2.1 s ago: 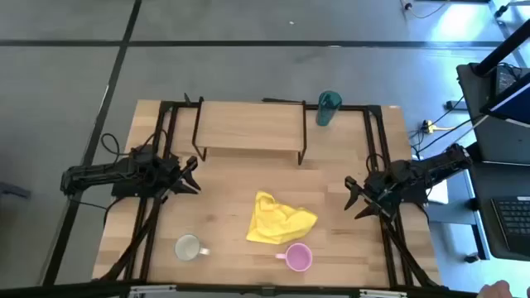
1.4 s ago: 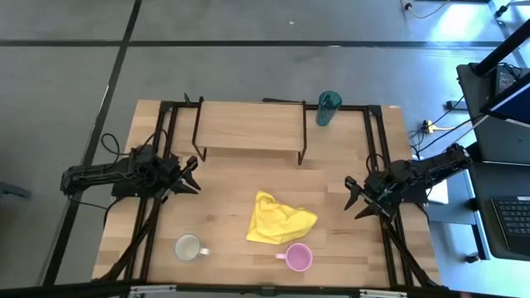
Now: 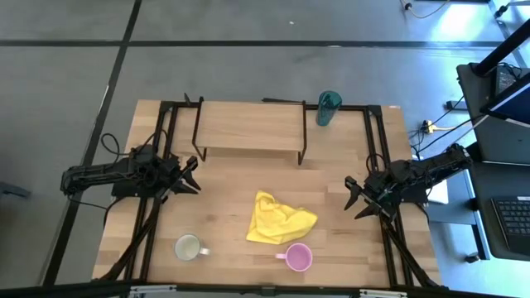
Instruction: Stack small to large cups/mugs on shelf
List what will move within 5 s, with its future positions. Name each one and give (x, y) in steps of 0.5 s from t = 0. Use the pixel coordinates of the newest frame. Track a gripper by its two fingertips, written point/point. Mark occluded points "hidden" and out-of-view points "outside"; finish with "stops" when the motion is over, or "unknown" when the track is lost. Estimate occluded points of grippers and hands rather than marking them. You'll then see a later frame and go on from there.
robot's right gripper: (354, 218)/(345, 210) (354, 218)/(345, 210) (360, 210)/(349, 203) (354, 193)/(346, 179) (355, 117)/(363, 106) (362, 102)/(367, 95) (351, 95)/(361, 87) (349, 73)/(359, 68) (334, 101)/(341, 93) (327, 116)/(332, 108) (322, 112)/(327, 103)

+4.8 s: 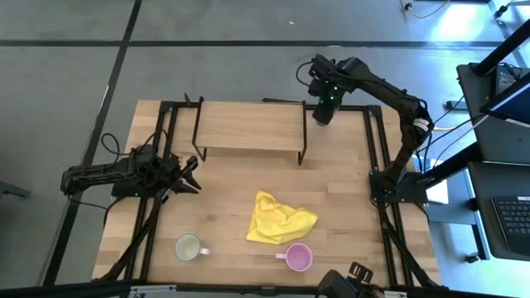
teal translucent tumbler: (328, 108) (328, 108) (329, 108) (333, 103) (337, 99) (320, 88) (295, 103) (290, 109) (291, 112) stops
robot's right gripper: (323, 113)/(327, 104) (321, 111)/(326, 103) (327, 118)/(332, 111) (329, 116)/(333, 111) (333, 110)/(333, 109) (321, 96)/(322, 95) (305, 110)/(305, 109) (298, 135)/(298, 134) (303, 118)/(304, 117) stops

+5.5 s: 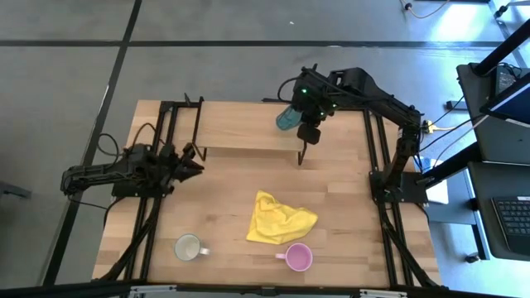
robot's left gripper: (204, 168)/(202, 171) (171, 126)/(168, 128) (223, 111)/(223, 111) (257, 101)/(257, 102) (265, 110)/(265, 110) (270, 116)/(270, 116) (274, 122)/(274, 122) (277, 121)/(277, 122) (277, 128)/(278, 128) (273, 125)/(274, 125) (271, 127)/(271, 127)
robot's right gripper: (301, 121)/(302, 120) (301, 121)/(302, 120) (301, 121)/(302, 120) (299, 126)/(299, 124) (293, 130)/(293, 129) (293, 130)/(293, 129) (295, 131)/(295, 130) (296, 126)/(296, 123) (293, 126)/(293, 122) (290, 122)/(290, 118) (286, 120)/(286, 116)

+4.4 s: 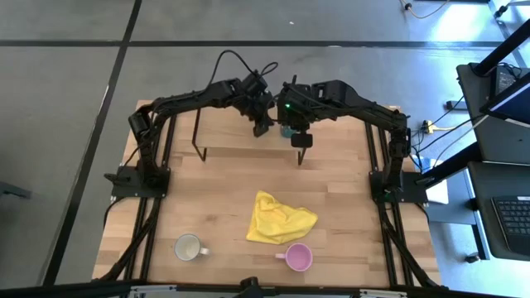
robot's left gripper: (274, 125)/(274, 125) (272, 126)/(272, 126) (270, 128)/(270, 128) (270, 128)/(270, 128) (268, 125)/(268, 126) (268, 125)/(268, 125) (268, 125)/(268, 125) (267, 123)/(267, 124) (270, 130)/(271, 131) (228, 131)/(228, 131) (209, 177)/(209, 178)
robot's right gripper: (291, 122)/(291, 118) (286, 121)/(286, 117) (287, 120)/(287, 116) (287, 121)/(287, 117) (287, 118)/(287, 114) (285, 120)/(286, 116) (285, 123)/(285, 118) (285, 119)/(286, 109) (288, 109)/(290, 97) (332, 98)/(337, 87) (333, 151)/(337, 143)

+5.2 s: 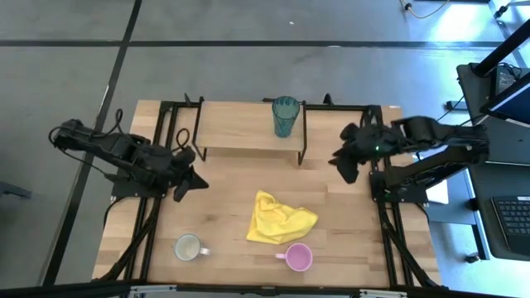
robot's left gripper: (209, 187)/(209, 188) (206, 216)/(206, 216) (164, 225)/(164, 225) (167, 243)/(167, 243) (182, 235)/(181, 236) (184, 224)/(184, 233) (182, 223)/(182, 233) (184, 230)/(185, 240) (186, 229)/(187, 239) (188, 231)/(188, 239) (191, 234)/(191, 235)
robot's right gripper: (328, 164)/(332, 157) (304, 193)/(305, 183) (277, 171)/(281, 159) (262, 178)/(267, 167) (265, 187)/(268, 175) (285, 196)/(285, 183) (300, 204)/(301, 191) (299, 204)/(301, 191) (297, 212)/(298, 200) stops

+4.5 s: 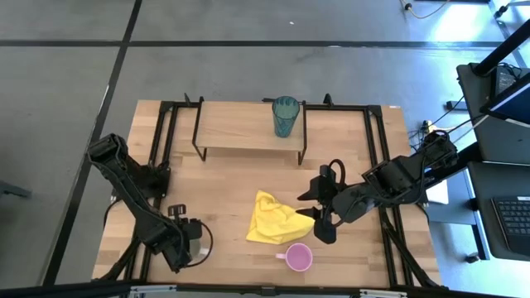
small white mug: (190, 248) (192, 244) (194, 240) (205, 201) (224, 153) (236, 126) (241, 123) stops
robot's left gripper: (188, 231)/(188, 239) (191, 234)/(191, 235) (195, 229)/(195, 230) (214, 182)/(214, 183) (233, 136)/(232, 137) (244, 111)/(243, 112) (247, 111)/(246, 112) (246, 111)/(245, 112) stops
robot's right gripper: (297, 213)/(298, 201) (297, 212)/(299, 200) (302, 211)/(304, 199) (305, 210)/(307, 198) (317, 215)/(319, 206) (311, 181)/(316, 176) (301, 172)/(305, 170) (294, 167)/(297, 165) (292, 166)/(293, 165) (309, 124)/(309, 124) (303, 59)/(303, 59)

